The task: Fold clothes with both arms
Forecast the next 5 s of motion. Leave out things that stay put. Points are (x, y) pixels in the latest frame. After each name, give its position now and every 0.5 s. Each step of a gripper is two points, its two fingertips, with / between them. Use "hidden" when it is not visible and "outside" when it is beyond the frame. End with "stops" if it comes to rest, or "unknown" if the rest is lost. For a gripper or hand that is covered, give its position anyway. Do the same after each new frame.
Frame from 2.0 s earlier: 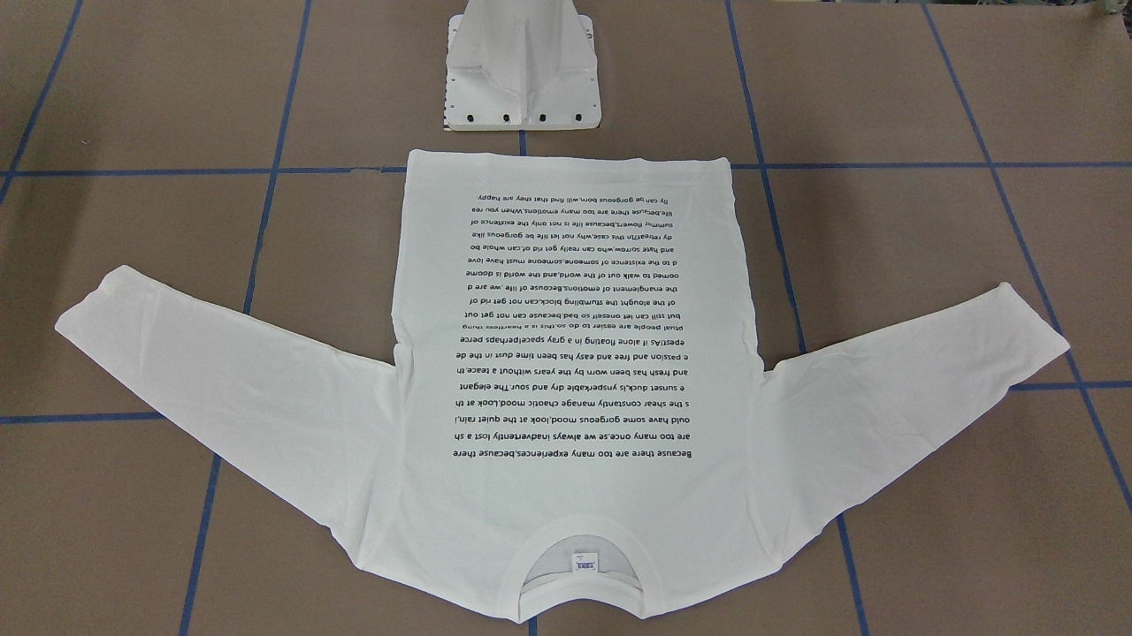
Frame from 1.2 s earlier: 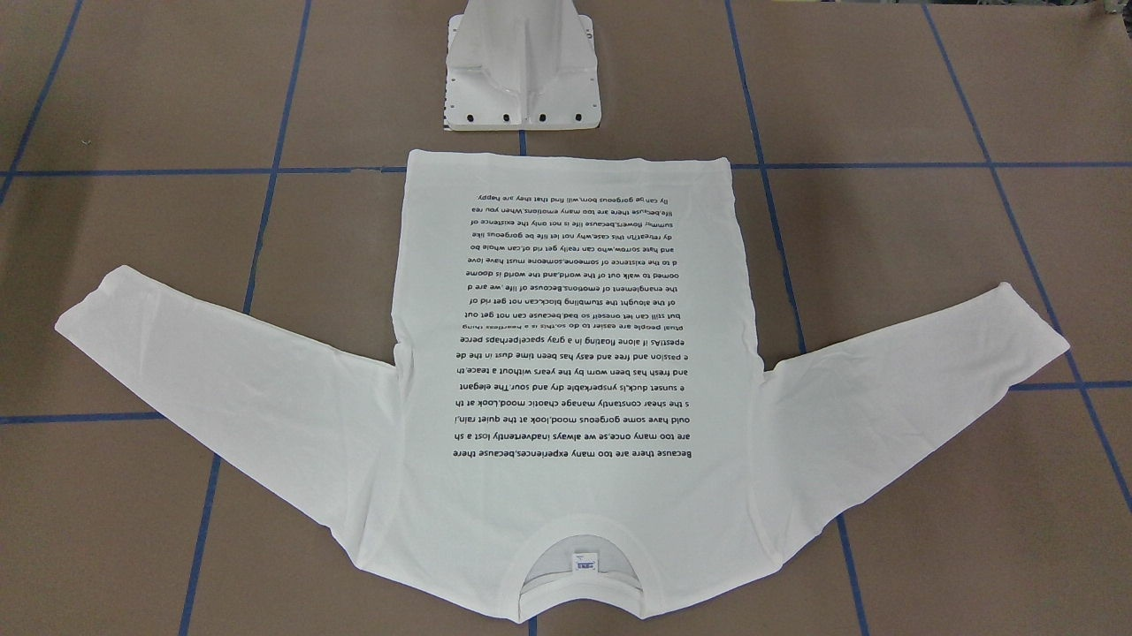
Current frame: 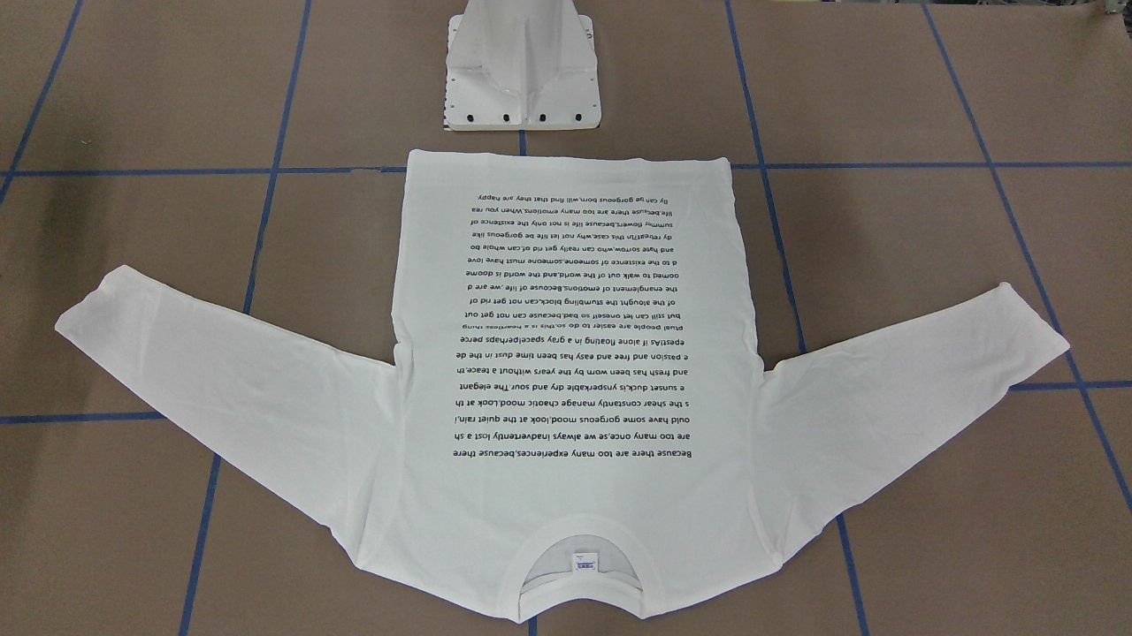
white long-sleeve shirt with black text: (571, 389) (571, 389) (571, 389) (571, 389) (571, 389) (571, 389) (571, 389) (571, 389) (571, 389) (578, 390) (595, 391)
robot's right gripper: outside (64, 299)/outside (99, 316)/(36, 323) (100, 313)/(37, 319) (95, 309)/(33, 312) (98, 308)/(38, 311) (97, 311)/(54, 314) (95, 314)/(79, 315) (90, 313)/(88, 313) (160, 320)/(159, 320) (350, 345)/(349, 345)

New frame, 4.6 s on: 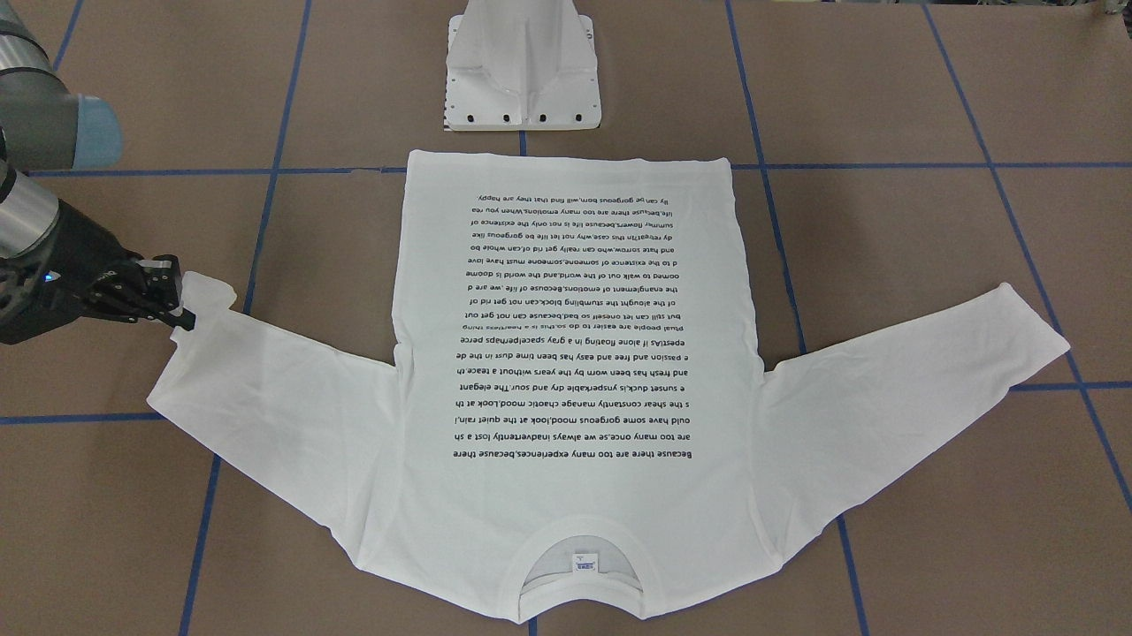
white long-sleeve shirt with black text: (580, 390) (600, 391) (621, 392) stops
robot's left gripper: outside outside outside outside outside outside outside (1115, 306)/(1059, 313) (1088, 305)/(1034, 313) stops
robot's right gripper: (196, 326)/(195, 326) (414, 352)/(413, 353) (670, 324)/(669, 325) (700, 341)/(699, 341) (739, 347)/(737, 347) (787, 330)/(740, 349) (775, 332)/(698, 348) (617, 361)/(536, 369) (434, 357)/(353, 368) (395, 352)/(315, 364) (352, 351)/(271, 363)

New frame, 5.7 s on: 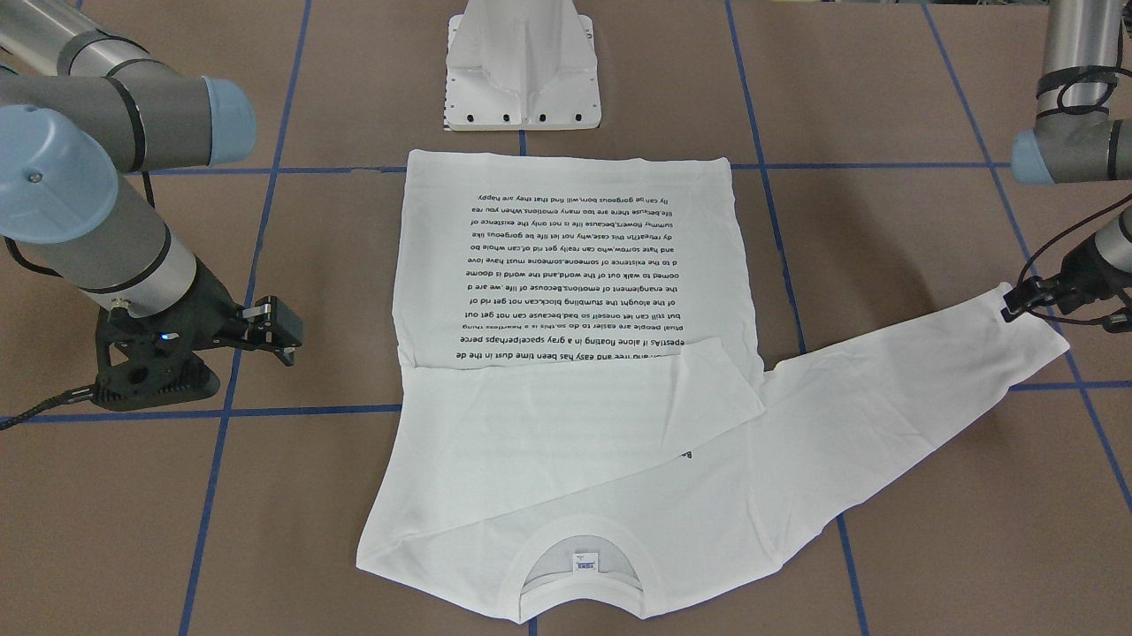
white long-sleeve shirt with black text: (624, 392) (624, 392) (624, 392) (627, 391) (630, 390) (629, 391) (619, 392) (608, 393) (600, 392) (591, 389) (583, 386)
robot's left gripper: (1059, 311)/(1006, 317) (1054, 310)/(1000, 316) (1045, 312)/(1003, 317) (1037, 314)/(1006, 317) (1010, 311)/(1006, 311) (998, 309)/(996, 309) (964, 331)/(962, 331) (882, 379)/(879, 379) (705, 360)/(702, 360) (578, 267)/(575, 266) (554, 276)/(551, 275)
robot's right gripper: (289, 359)/(206, 372) (288, 358)/(205, 371) (285, 345)/(201, 359) (275, 342)/(190, 357) (271, 344)/(186, 358) (266, 345)/(181, 358) (241, 344)/(157, 354) (204, 344)/(121, 350) (167, 335)/(85, 340) stops

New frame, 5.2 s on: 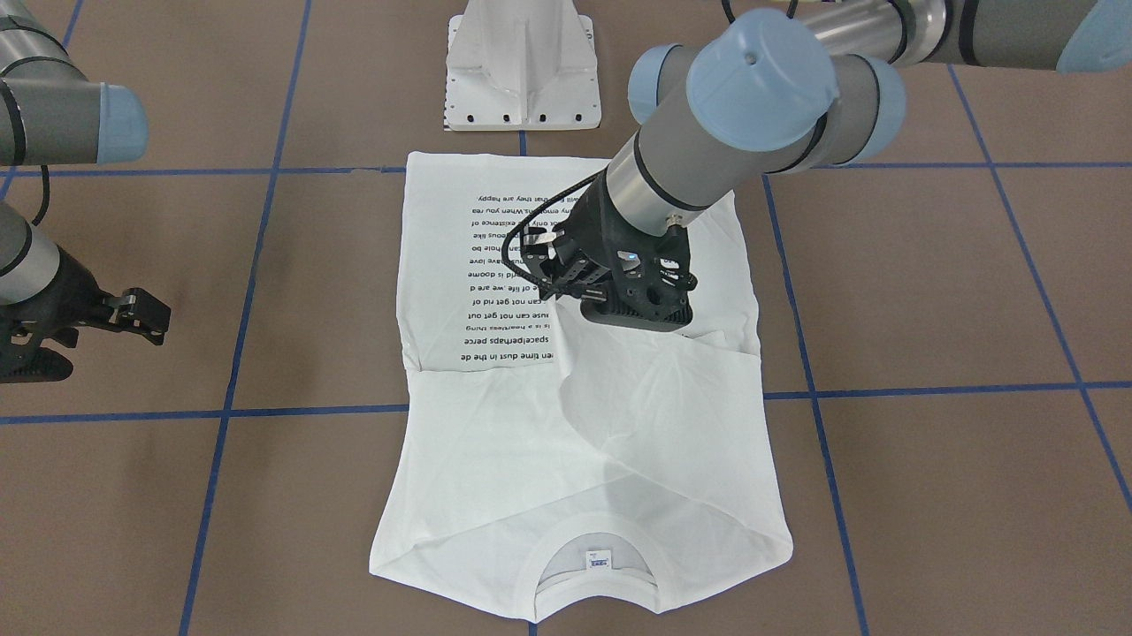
robot's left gripper: (546, 295)/(543, 294) (508, 310)/(505, 309) (486, 311)/(483, 310) (468, 295)/(443, 290) (504, 301)/(439, 289) (569, 301)/(506, 292) (671, 262)/(607, 254) (762, 223)/(700, 214) (784, 212)/(722, 204) stops
robot's right gripper: (159, 338)/(79, 341) (162, 345)/(83, 348) (167, 344)/(89, 348) (172, 346)/(93, 350) (184, 351)/(108, 360) (251, 318)/(180, 325) (338, 247)/(276, 248) (401, 193)/(344, 190) (420, 168)/(366, 164) (429, 156)/(379, 154) (437, 156)/(396, 154)

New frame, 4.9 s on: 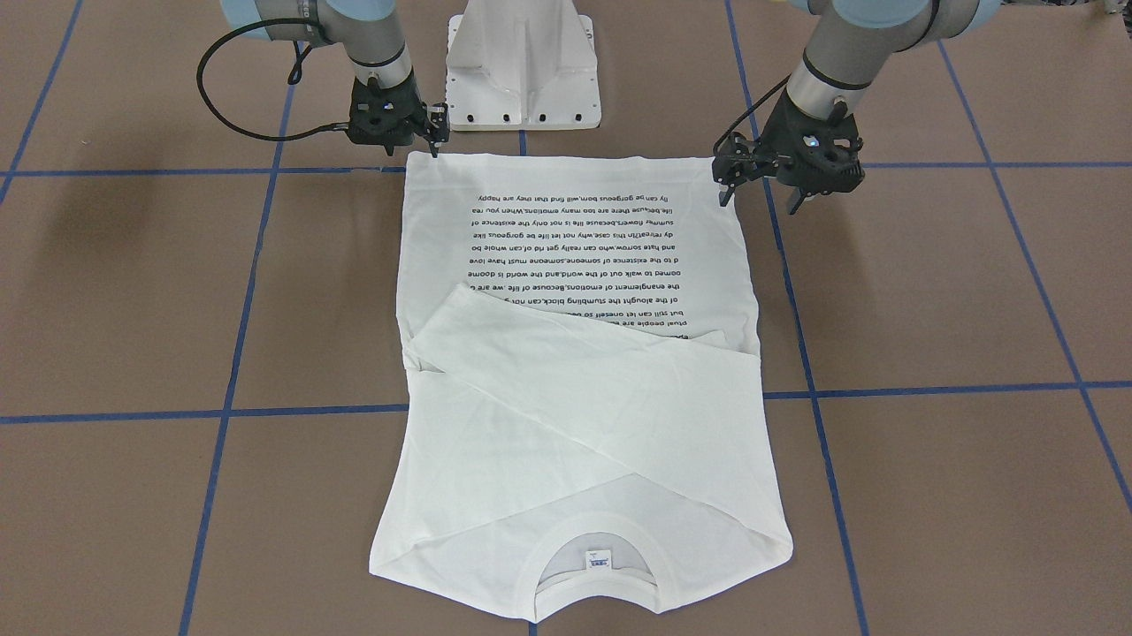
robot's left gripper: (786, 211)/(724, 204) (786, 212)/(724, 204) (785, 212)/(723, 204) (784, 211)/(722, 204) (785, 212)/(724, 204) (805, 202)/(746, 197) (762, 179)/(711, 183) (752, 175)/(707, 182) (745, 164)/(707, 169) (733, 157)/(700, 162) (733, 159)/(702, 163)
robot's right gripper: (434, 155)/(393, 153) (433, 160)/(405, 159) (423, 160)/(416, 160) stops

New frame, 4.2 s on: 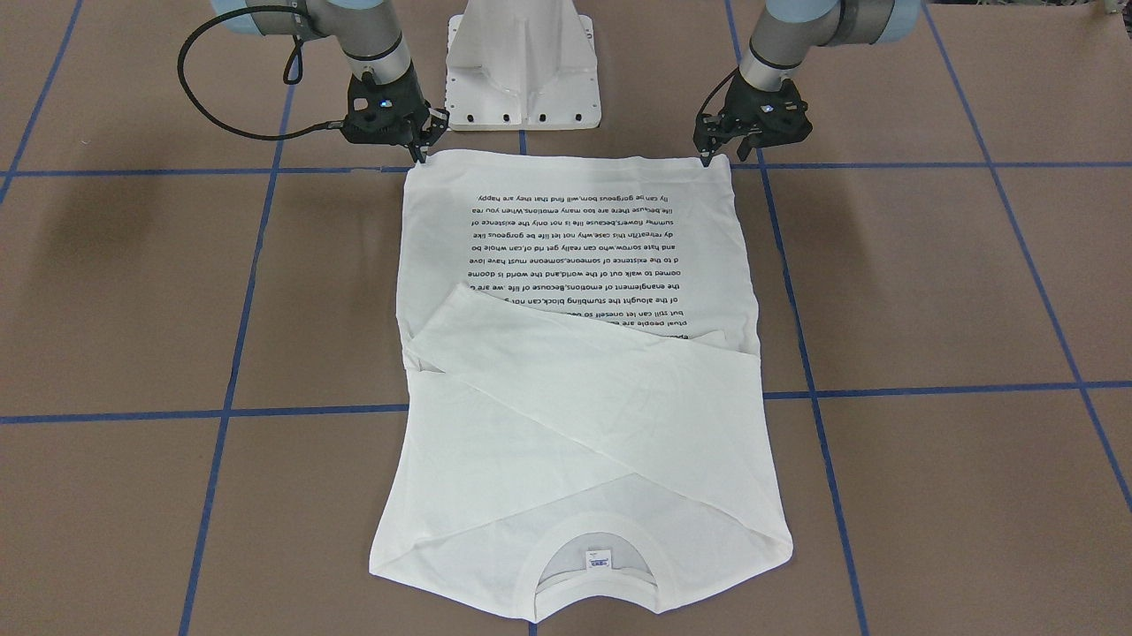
white long-sleeve shirt with black text: (580, 385) (580, 385) (580, 385) (580, 385) (580, 385) (579, 383) (579, 382) (566, 364) (550, 339) (537, 289) (531, 254)
robot's left gripper: (738, 159)/(703, 164) (733, 158)/(701, 163) (734, 159)/(703, 164) (733, 161)/(704, 166) (730, 163)/(706, 167) (715, 163)/(714, 163) (708, 151)/(707, 151) (686, 124)/(684, 124) (677, 101)/(675, 101) (661, 44)/(659, 44) (658, 5)/(657, 5)
robot's right gripper: (422, 160)/(420, 160) (421, 161)/(419, 161) (421, 162)/(419, 162) (420, 162)/(418, 162) (419, 162)/(418, 162) (418, 163)/(416, 163) (415, 165)/(414, 165) (383, 161)/(381, 160) (343, 126)/(342, 126) (339, 57)/(337, 57) (333, 28)/(332, 28)

